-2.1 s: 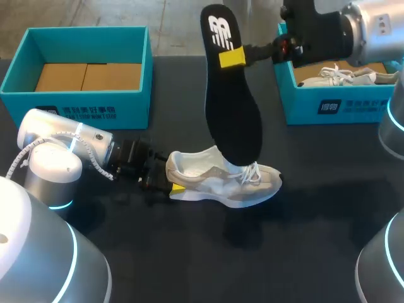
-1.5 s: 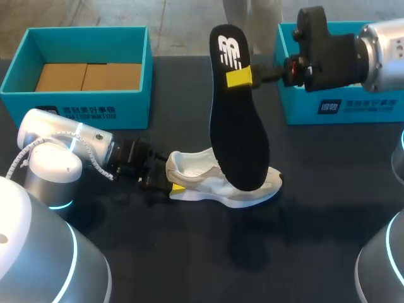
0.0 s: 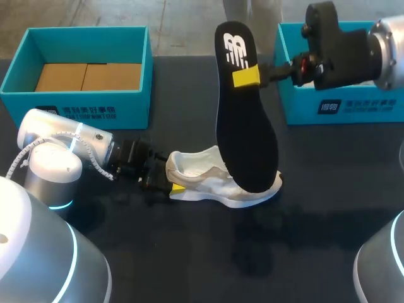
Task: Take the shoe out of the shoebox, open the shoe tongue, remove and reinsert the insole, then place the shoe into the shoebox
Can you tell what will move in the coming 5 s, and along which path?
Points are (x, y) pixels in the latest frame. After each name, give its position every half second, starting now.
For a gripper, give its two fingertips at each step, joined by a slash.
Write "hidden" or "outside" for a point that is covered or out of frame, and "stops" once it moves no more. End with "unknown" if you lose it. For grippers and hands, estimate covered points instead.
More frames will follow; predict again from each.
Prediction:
robot's left gripper: (187, 167)/(184, 188) (187, 167)/(184, 188) (188, 166)/(184, 191) (182, 163)/(179, 188) (174, 158)/(169, 183) (172, 152)/(167, 178) (171, 147)/(166, 174) (173, 143)/(168, 170) (176, 141)/(170, 167) stops

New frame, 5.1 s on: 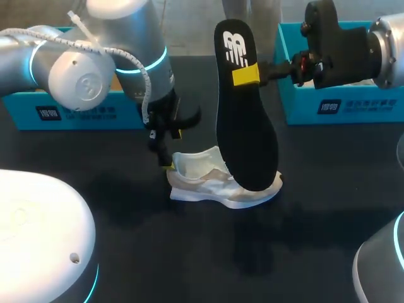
robot's left gripper: (176, 139)/(170, 166) (180, 138)/(176, 166) (183, 137)/(179, 165) (183, 138)/(179, 166) (187, 136)/(183, 164) (202, 132)/(198, 160) (216, 136)/(212, 162) (219, 144)/(215, 167) (221, 152)/(218, 164) (218, 154)/(215, 167) (217, 161)/(216, 162)

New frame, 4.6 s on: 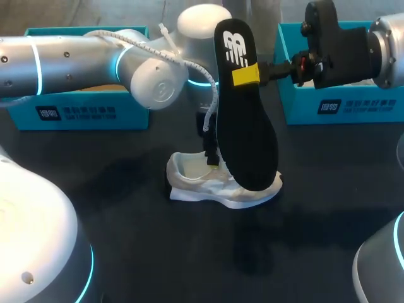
white and beige sneaker: (223, 179) (223, 180) (216, 174) (206, 165) (203, 155) (210, 154) (212, 161) (215, 167) stops
robot's left gripper: (217, 156)/(215, 167) (217, 161)/(216, 162) (213, 155)/(211, 156) (206, 147)/(204, 147) (209, 139)/(208, 139) (217, 139)/(215, 138) (222, 147)/(221, 147) (226, 157)/(224, 156) (240, 157)/(220, 153) (249, 130)/(219, 133) (248, 109)/(217, 117)

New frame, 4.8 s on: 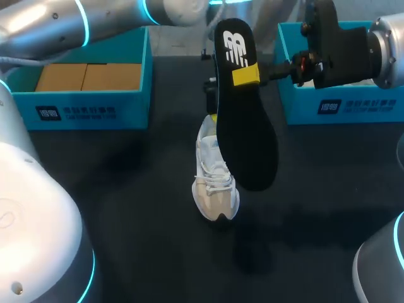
black and blue insole: (244, 111) (244, 111) (244, 110) (248, 106) (260, 92) (266, 83) (267, 73) (267, 73) (272, 71) (272, 73) (262, 75)
robot's left gripper: (249, 117)/(218, 123) (247, 97)/(214, 108) (243, 91)/(211, 107) (247, 79)/(217, 100) (239, 70)/(213, 95) (235, 58)/(213, 88) (234, 46)/(217, 80) (233, 47)/(218, 81) (231, 40)/(221, 74) (229, 38)/(223, 72) (236, 40)/(233, 74)
robot's right gripper: (233, 80)/(233, 80) (233, 80)/(233, 80) (233, 80)/(233, 80) (236, 73)/(236, 74) (254, 60)/(254, 60) (262, 48)/(262, 48) (264, 36)/(264, 37) (264, 36)/(263, 37) (271, 34)/(271, 35) (274, 38)/(274, 39) (262, 44)/(262, 46)

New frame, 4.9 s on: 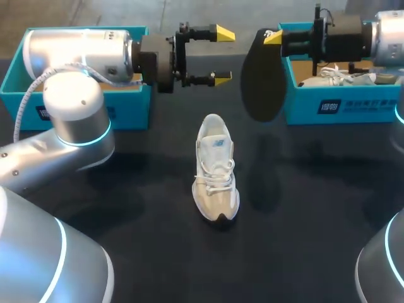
black and blue insole: (264, 75) (256, 75) (248, 76) (246, 72) (245, 71) (243, 70) (240, 70) (236, 70) (233, 71) (231, 68) (228, 60)
robot's left gripper: (234, 39)/(231, 73) (242, 43)/(239, 77) (246, 53)/(244, 71) (247, 63)/(247, 65) (246, 62)/(246, 65) (244, 61)/(243, 63) (240, 60)/(239, 62) (237, 60)/(237, 62) (233, 63)/(233, 65) (232, 60)/(232, 62) (227, 54)/(227, 57)
robot's right gripper: (264, 43)/(264, 44) (254, 46)/(254, 47) (247, 45)/(247, 46) (244, 46)/(245, 47) (244, 39)/(245, 54) (247, 26)/(249, 60) (253, 28)/(253, 60) (271, 42)/(272, 72) (281, 46)/(279, 76) stops

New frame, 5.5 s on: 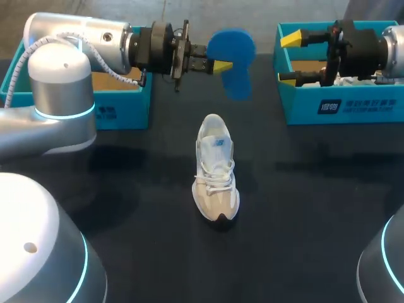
black and blue insole: (233, 61) (234, 53) (234, 54) (231, 64) (230, 71) (232, 73) (230, 81) (230, 86) stops
robot's left gripper: (233, 60)/(232, 63) (234, 56)/(234, 58) (234, 57)/(234, 59) (231, 63)/(231, 63) (231, 62)/(230, 61) (231, 63)/(231, 61) (231, 71)/(231, 69) stops
robot's right gripper: (281, 45)/(279, 75) (281, 45)/(279, 75) (281, 45)/(279, 75) (281, 45)/(279, 75) (281, 45)/(279, 75) (281, 45)/(279, 75) (277, 41)/(279, 71) (271, 32)/(284, 63) (254, 26)/(279, 53) (239, 22)/(274, 45) (225, 29)/(268, 42)

